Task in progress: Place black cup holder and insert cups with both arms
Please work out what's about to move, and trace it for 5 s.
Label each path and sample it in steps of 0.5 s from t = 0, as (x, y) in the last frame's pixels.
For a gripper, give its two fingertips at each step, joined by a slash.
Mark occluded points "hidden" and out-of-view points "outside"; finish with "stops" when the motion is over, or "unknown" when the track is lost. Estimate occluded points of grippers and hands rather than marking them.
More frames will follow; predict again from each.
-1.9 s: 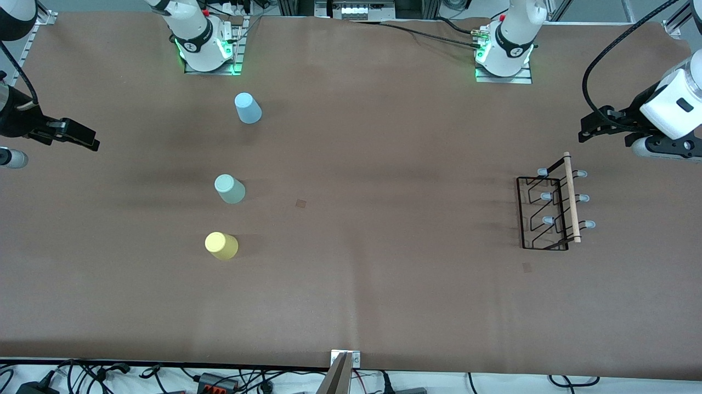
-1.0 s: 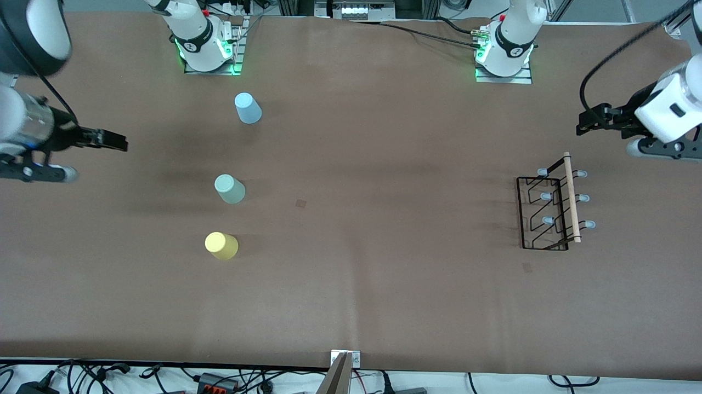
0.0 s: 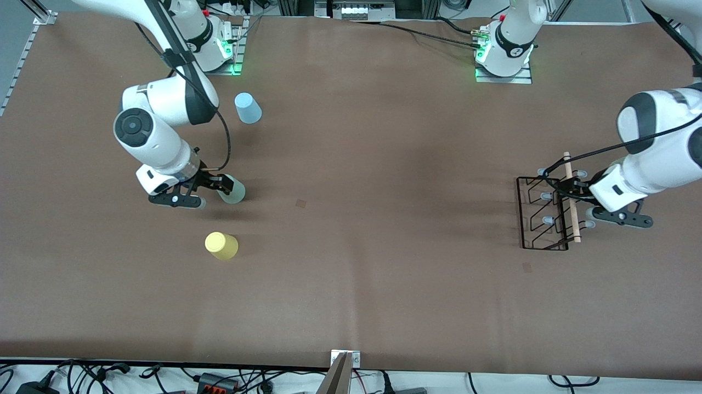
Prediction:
black wire cup holder with wooden handle: (552, 206) (551, 206) (541, 205) (495, 197) (449, 189) (402, 182) (380, 190) (368, 191) stops
robot's left gripper: (560, 195)/(593, 202) (557, 196)/(577, 200) (565, 200)/(571, 201) (562, 195)/(568, 197) (474, 181)/(480, 181) (405, 172)/(410, 172) (378, 179)/(384, 180) (362, 177)/(367, 178) (354, 180)/(379, 183) (430, 189)/(469, 193) (533, 161)/(577, 169)
robot's right gripper: (195, 189)/(226, 192) (204, 189)/(232, 192) (208, 188)/(236, 192) (213, 188)/(240, 190) (211, 189)/(239, 192) (207, 191)/(235, 195) (209, 192)/(237, 195) (214, 192)/(238, 195) (216, 193)/(231, 194) (210, 190)/(216, 190) (203, 188)/(225, 190)

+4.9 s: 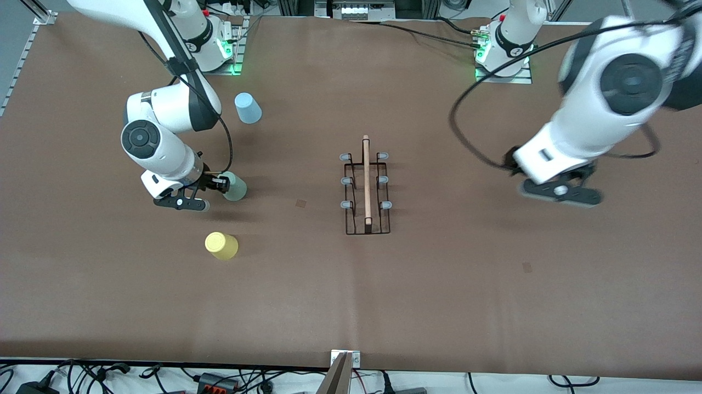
pale green cup: (231, 186) (231, 186) (231, 186) (231, 186) (231, 186) (227, 187) (246, 176) (300, 159) (337, 154) (341, 155) (345, 164)
robot's left gripper: (516, 170)/(559, 177) (577, 158)/(624, 166) (604, 156)/(648, 160) (604, 128)/(649, 131) (597, 130)/(643, 134) (593, 129)/(639, 134) (587, 128)/(634, 134) stops
robot's right gripper: (205, 188)/(223, 190) (209, 186)/(237, 190) (216, 178)/(244, 182) (214, 180)/(242, 184) (214, 182)/(241, 186) (216, 185)/(235, 188) (224, 170)/(243, 176) (301, 141)/(317, 154) (326, 142)/(341, 156) (329, 144)/(344, 157) (304, 152)/(329, 169)

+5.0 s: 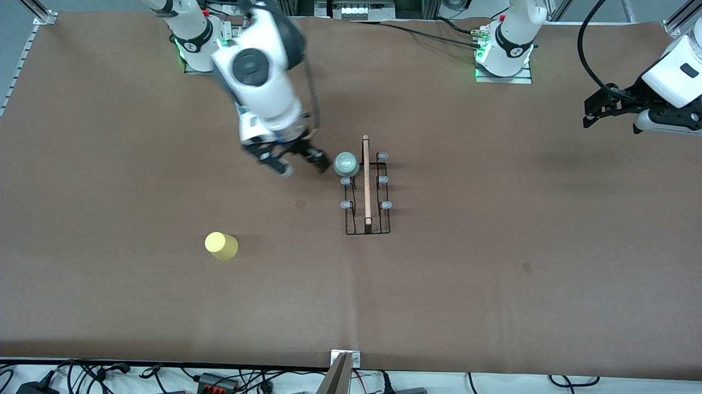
yellow cup: (222, 245) (222, 245) (222, 245) (222, 245) (222, 245) (223, 246) (225, 243) (283, 203) (317, 200) (344, 203) (345, 207)
robot's right gripper: (297, 154)/(322, 170) (191, 190)/(224, 197) (184, 233)/(216, 231) (198, 243)/(228, 240) (202, 244)/(232, 241) (207, 247)/(233, 245) (208, 247)/(229, 244) (267, 195)/(288, 203) (320, 191)/(339, 200) (330, 197)/(348, 206) (328, 198)/(352, 209)

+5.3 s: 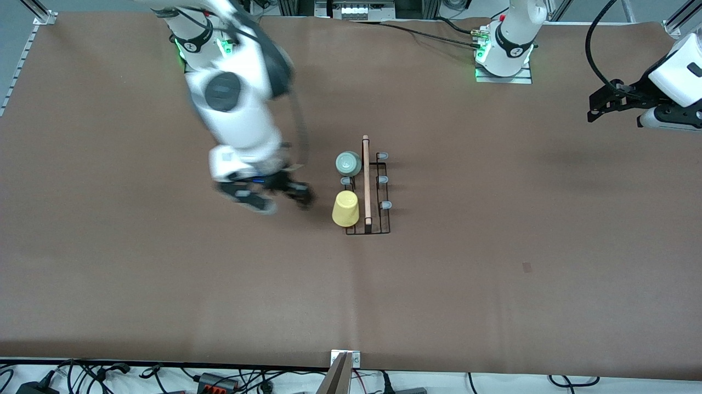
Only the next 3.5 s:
robot's right gripper: (278, 194)/(308, 207) (87, 147)/(124, 162) (5, 111)/(49, 118) (22, 120)/(67, 125) (35, 134)/(79, 137) (31, 142)/(76, 145) stops

